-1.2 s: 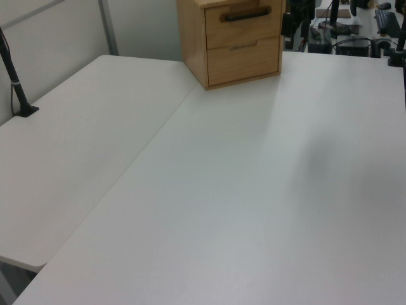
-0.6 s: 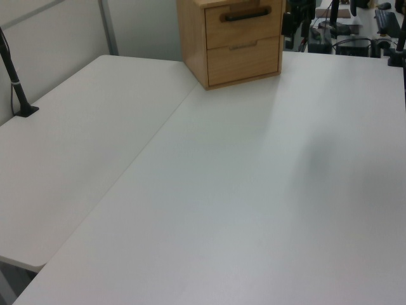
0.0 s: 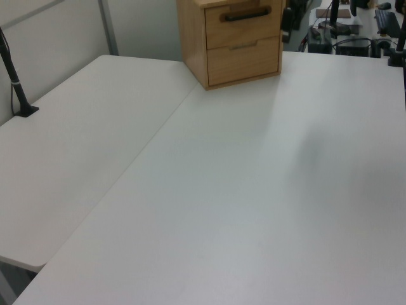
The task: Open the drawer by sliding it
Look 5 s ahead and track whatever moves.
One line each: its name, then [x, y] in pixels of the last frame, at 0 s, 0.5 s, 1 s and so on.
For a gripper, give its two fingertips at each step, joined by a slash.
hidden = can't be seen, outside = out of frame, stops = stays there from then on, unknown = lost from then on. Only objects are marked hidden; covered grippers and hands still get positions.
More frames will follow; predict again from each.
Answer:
gripper: [296, 31]/[286, 43] [272, 14]/[267, 31] [262, 2]/[259, 22] [256, 4]/[256, 22] [252, 7]/[253, 18] [244, 13]/[244, 18] [252, 17]/[252, 18] [255, 16]/[256, 24] [254, 11]/[255, 19] [251, 13]/[252, 18] [252, 15]/[252, 19]

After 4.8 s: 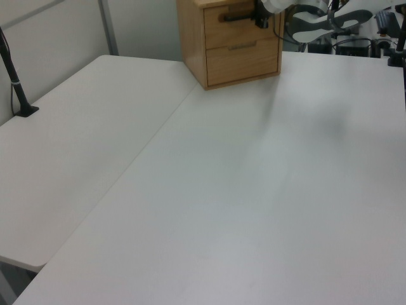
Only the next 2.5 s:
wooden drawer with black handle: [239, 22] [239, 24] [242, 29] [246, 32] stops
gripper: [251, 14]/[251, 18] [253, 19]/[254, 24] [258, 26]/[259, 31] [263, 31]/[263, 35] [262, 31]/[263, 39] [265, 35]/[257, 53]

